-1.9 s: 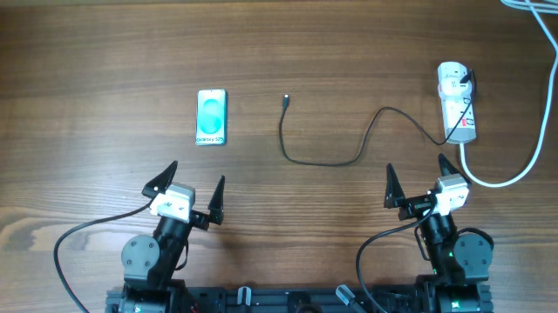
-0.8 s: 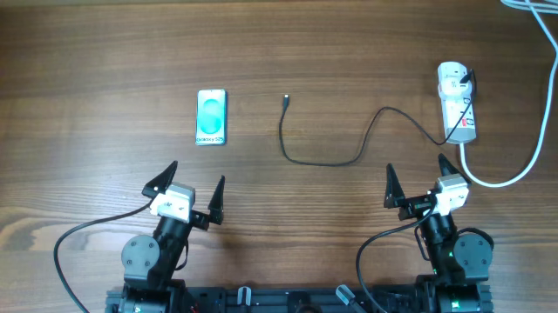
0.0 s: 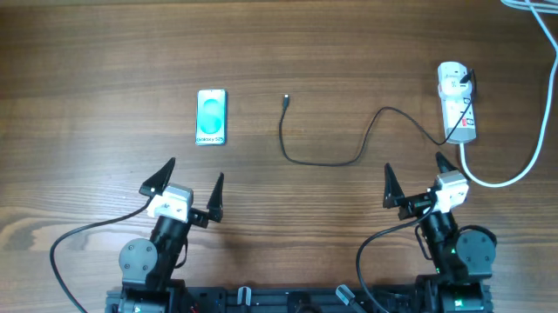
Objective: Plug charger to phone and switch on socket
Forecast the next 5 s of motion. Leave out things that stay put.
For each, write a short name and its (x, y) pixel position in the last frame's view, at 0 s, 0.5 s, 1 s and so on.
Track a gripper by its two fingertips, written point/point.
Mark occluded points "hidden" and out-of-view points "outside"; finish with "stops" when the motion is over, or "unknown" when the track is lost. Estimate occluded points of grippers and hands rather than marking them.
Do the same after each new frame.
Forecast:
blue-screen Galaxy phone: (211, 117) (211, 117) (211, 117) (211, 117) (211, 117) (210, 117) (213, 119) (216, 117) (242, 116) (266, 133) (281, 176)
robot's left gripper: (174, 159)/(221, 173) (165, 129)/(215, 144) (171, 56)/(218, 63) (185, 95)/(222, 91) (197, 119)/(231, 114) (197, 119)/(226, 116) (200, 120)/(230, 119) (202, 123)/(228, 121) (226, 92)/(251, 79) (270, 92)/(280, 69) (249, 99)/(267, 68)
robot's right gripper: (388, 164)/(435, 153) (389, 134)/(437, 121) (384, 100)/(429, 90) (367, 101)/(405, 93) (367, 101)/(405, 93) (367, 101)/(405, 94) (367, 101)/(405, 93) (367, 100)/(405, 93) (367, 94)/(405, 90) (367, 92)/(405, 89) (367, 89)/(405, 87)

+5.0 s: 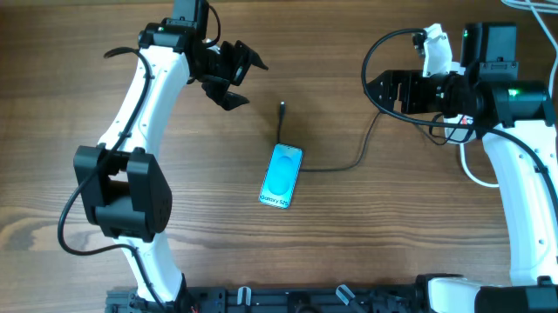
blue-screen Galaxy phone: (281, 176) (281, 176) (281, 176) (281, 176) (284, 179) (286, 183) (251, 163) (217, 133) (230, 116) (254, 103) (267, 94)
black charger cable: (366, 140) (366, 140) (366, 140) (366, 140) (366, 140) (366, 140) (358, 128) (350, 116) stops
robot's left gripper: (249, 99)/(267, 68) (240, 98)/(266, 81) (240, 113)/(270, 115) (266, 165)/(304, 175) (266, 169)/(302, 176) (273, 179)/(302, 187) (238, 157)/(264, 154) (207, 144)/(232, 136) (213, 106)/(237, 92) (268, 115)/(280, 87) (272, 109)/(277, 76)
robot's right gripper: (367, 89)/(405, 87) (367, 89)/(405, 87) (367, 92)/(406, 91) (375, 90)/(416, 91) (375, 91)/(416, 93) stops

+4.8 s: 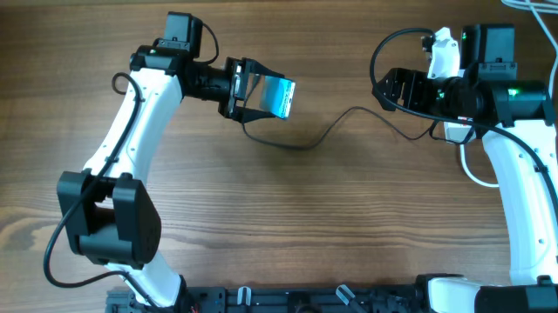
blue-screen Galaxy phone: (269, 95) (265, 94) (257, 95) (247, 98) (249, 96) (270, 74) (284, 35) (274, 25) (269, 30) (240, 39) (196, 46)
robot's left gripper: (275, 112)/(282, 79) (272, 109)/(277, 76) (246, 112)/(254, 83) (239, 112)/(248, 83) (246, 112)/(254, 83) (244, 109)/(261, 68) (267, 48)/(277, 27) (269, 33)/(272, 23) (271, 28)/(271, 27) (254, 47)/(254, 46) (182, 42)/(182, 41)
robot's right gripper: (375, 90)/(416, 97) (375, 90)/(415, 97) (328, 88)/(365, 90) (251, 103)/(279, 100) (251, 99)/(256, 99) (285, 82)/(286, 83) (289, 33)/(289, 34) (272, 33)/(272, 34) (275, 36)/(275, 40) (303, 28)/(325, 53) (287, 76)/(313, 79)

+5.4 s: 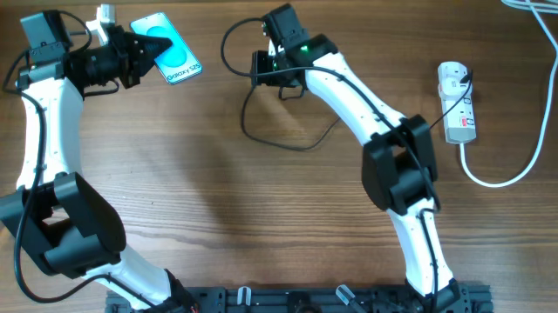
blue-screen Galaxy phone: (166, 48) (172, 49) (173, 49) (173, 49) (173, 49) (185, 50) (204, 49) (211, 47) (224, 51) (252, 59) (259, 60)
black charger cable: (350, 116) (350, 116) (353, 120) (368, 142) (368, 147) (363, 140) (359, 138) (357, 142) (355, 145) (351, 151) (350, 152)
robot's left gripper: (170, 45)/(170, 44) (176, 45)/(176, 45) (177, 46)/(177, 45) (177, 46)/(177, 46) (177, 46)/(177, 46) (180, 48)/(180, 47) (216, 43)/(216, 43) (216, 44)/(216, 43) (225, 46)/(225, 46) (262, 57)/(262, 57) (264, 56)/(264, 56)
robot's right gripper: (252, 73)/(273, 75) (251, 79)/(265, 81) (254, 79)/(255, 79) (294, 108)/(295, 108) (293, 123)/(300, 123) (268, 94)/(268, 94) (269, 106)/(269, 106) (269, 102)/(269, 102) (277, 133)/(277, 133) (265, 130)/(265, 130) (264, 128)/(264, 128)

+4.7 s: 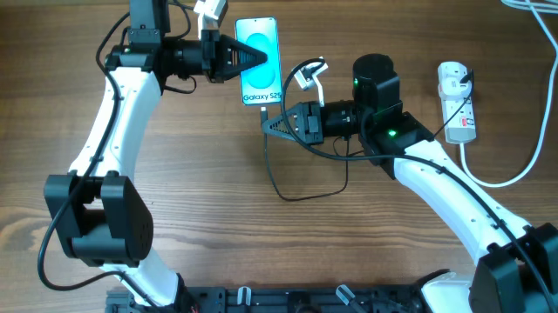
blue-screen Galaxy phone: (259, 61) (259, 59) (259, 57) (259, 57) (262, 58) (264, 58) (264, 58) (266, 59) (267, 59) stops
robot's right gripper: (264, 128)/(264, 128) (264, 127)/(264, 127) (267, 124)/(267, 124) (269, 123)/(269, 123) (268, 122)/(268, 122) (268, 123)/(268, 123) (268, 124)/(268, 124) (272, 121)/(272, 121) (272, 120)/(272, 120) (275, 118)/(275, 118) (276, 117)/(276, 117)

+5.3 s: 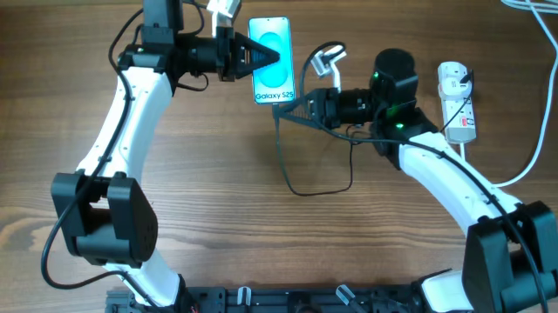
blue-screen Galaxy phone: (271, 60) (270, 73) (267, 101) (267, 117) (266, 120) (262, 124) stops
black charger cable: (353, 150) (354, 155) (356, 165) (358, 169) stops
robot's left gripper: (277, 58)/(278, 58) (276, 60)/(276, 60) (263, 104)/(263, 104) (269, 115)/(269, 115) (267, 119)/(267, 118) (260, 125)/(272, 115) (226, 130)/(247, 118) (206, 58)/(230, 53) (198, 61)/(238, 53) stops
robot's right gripper: (280, 111)/(280, 111) (295, 99)/(297, 99) (310, 105)/(323, 112) (313, 109)/(328, 116) (314, 111)/(329, 118) (315, 112)/(330, 120) (319, 119)/(333, 124) (401, 88)/(401, 88) (511, 90)/(511, 90) (490, 98)/(490, 98) (476, 99)/(476, 99)

